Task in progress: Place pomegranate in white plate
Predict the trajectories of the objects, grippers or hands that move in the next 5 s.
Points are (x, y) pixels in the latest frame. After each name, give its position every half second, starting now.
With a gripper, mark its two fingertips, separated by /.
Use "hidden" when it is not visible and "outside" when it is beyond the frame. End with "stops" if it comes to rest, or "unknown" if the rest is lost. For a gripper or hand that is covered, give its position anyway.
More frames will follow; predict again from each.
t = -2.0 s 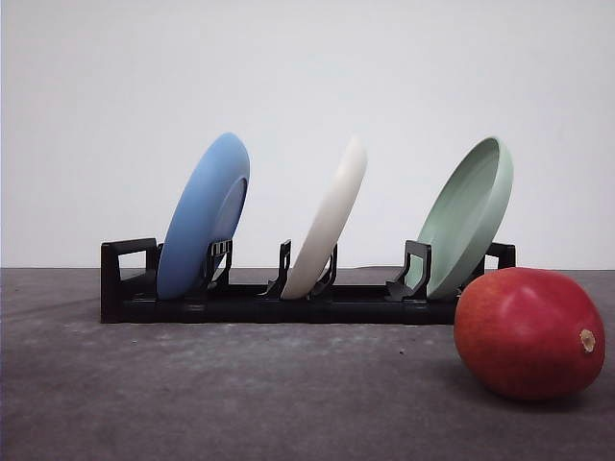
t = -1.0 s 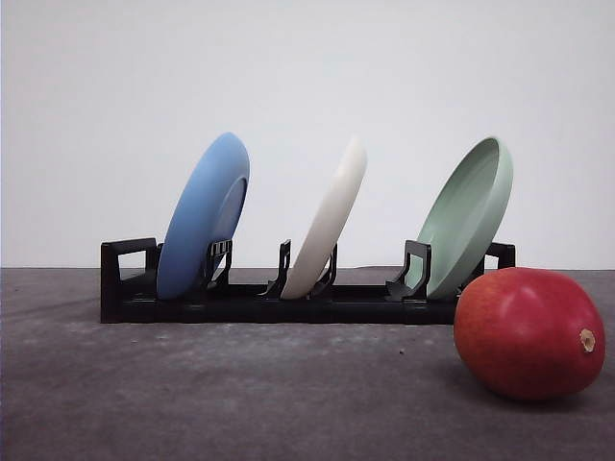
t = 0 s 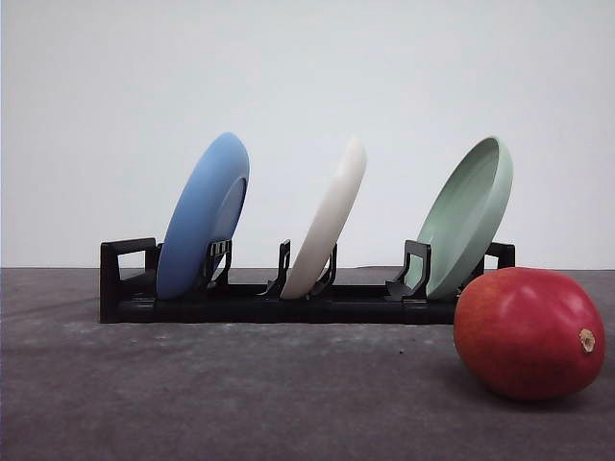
white plate: (325, 218) (325, 218) (325, 218) (325, 218) (325, 218) (325, 218) (325, 218) (323, 208) (317, 164) (266, 102) (221, 109)
robot's left gripper: outside (77, 63)/(78, 63) (95, 34)/(117, 16) (227, 65)/(252, 51) (320, 138)/(349, 136) (355, 203)/(385, 204) (369, 198)/(370, 198) (369, 186)/(371, 186) (356, 101)/(357, 100) (338, 3)/(339, 2) outside
robot's right gripper: outside (594, 85)/(595, 85) (580, 76)/(608, 92) (587, 53)/outside stops

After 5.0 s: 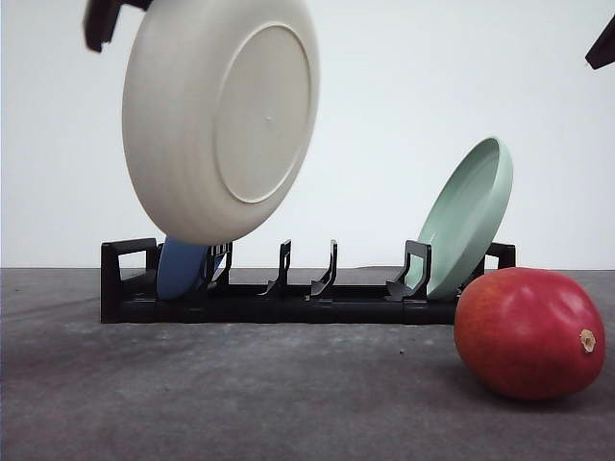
white plate: (221, 109) (196, 205) (229, 261) (268, 298) (269, 348) (266, 370) stops
robot's left gripper: outside (292, 79)/(293, 78) (325, 216)/(326, 216) (374, 293)/(375, 295) (360, 367)/(361, 373) (351, 339)/(371, 361) (189, 228)/(229, 197) outside/(11, 200) outside outside outside
robot's right gripper: (587, 53)/outside (589, 57)/outside (589, 57)/outside (589, 57)/outside (589, 57)/outside (589, 57)/outside (589, 57)/outside (592, 62)/outside (577, 154)/outside (480, 241)/(546, 263) (464, 326)/(530, 341)

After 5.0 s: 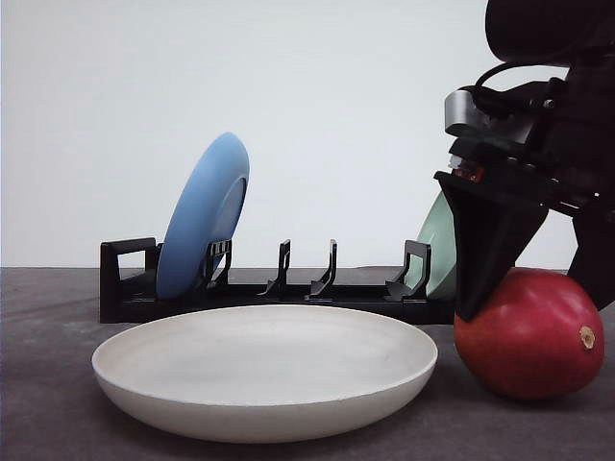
red pomegranate: (529, 333) (470, 271) (354, 234) (269, 312) (273, 322) (268, 319) (266, 319) stops
robot's left gripper: outside outside outside outside outside outside outside/(1, 173) outside/(10, 164) outside outside outside
robot's right gripper: (464, 326)/(530, 341) (467, 296)/(523, 309) (302, 214)/(351, 236) (213, 293)/(269, 304) (206, 309)/(278, 320) (219, 205)/(277, 222) (373, 177)/(420, 198) (503, 187)/(553, 206) (533, 199)/(536, 199) (518, 168)/(520, 168) (514, 158)/(516, 158)

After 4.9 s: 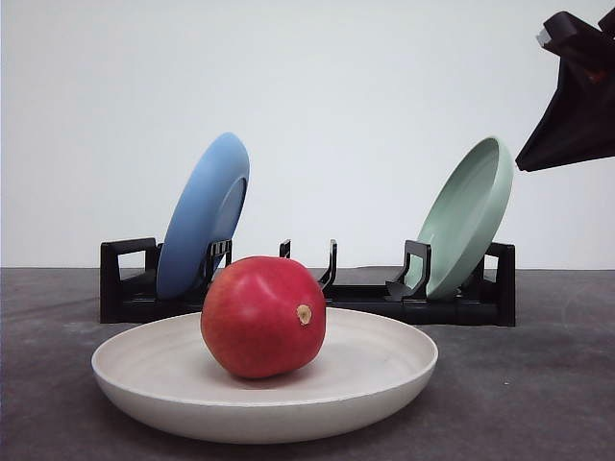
robot's right gripper: (514, 158)/(516, 158) (514, 158)/(516, 158) (512, 154)/(514, 155) (512, 154)/(514, 155) outside outside outside stops

